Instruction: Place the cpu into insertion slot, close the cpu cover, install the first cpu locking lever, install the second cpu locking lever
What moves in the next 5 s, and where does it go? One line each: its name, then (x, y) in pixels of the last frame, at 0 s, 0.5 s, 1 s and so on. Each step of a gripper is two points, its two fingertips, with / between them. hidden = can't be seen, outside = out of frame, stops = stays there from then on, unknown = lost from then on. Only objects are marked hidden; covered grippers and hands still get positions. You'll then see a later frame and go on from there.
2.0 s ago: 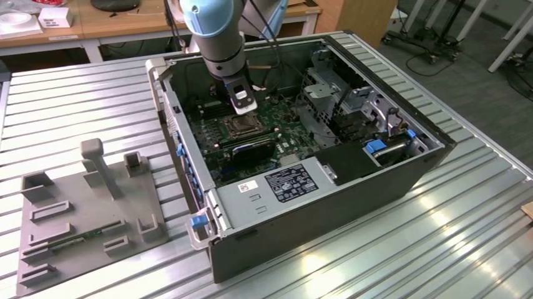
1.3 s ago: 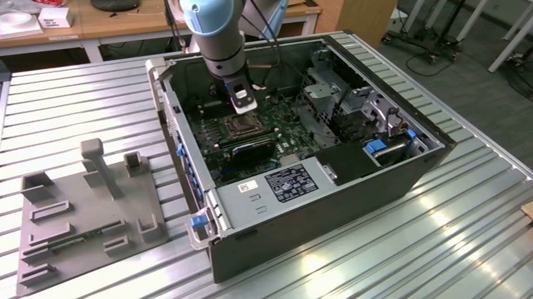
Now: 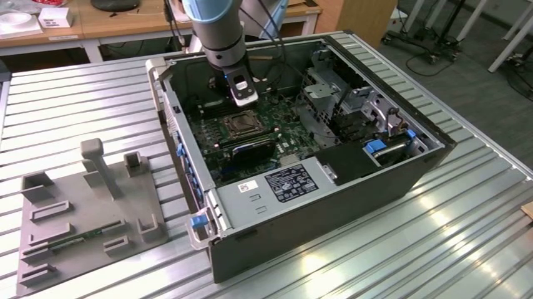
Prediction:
gripper: (244, 106)/(244, 106) (244, 106)/(244, 106) (244, 107)/(244, 107) (242, 111)/(242, 111) (239, 115)/(239, 115) (239, 115)/(238, 115) (234, 117)/(234, 117) (234, 117)/(234, 117) (233, 116)/(233, 116) (233, 118)/(233, 118) (234, 122)/(234, 122)

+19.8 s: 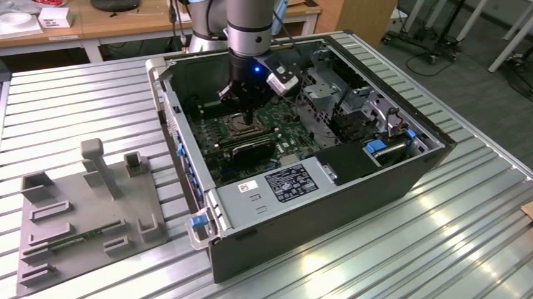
gripper: (249, 124)/(248, 124) (247, 126)/(247, 126) (245, 128)/(245, 128) (242, 130)/(242, 130) (240, 132)/(240, 132) (238, 135)/(238, 135) stops

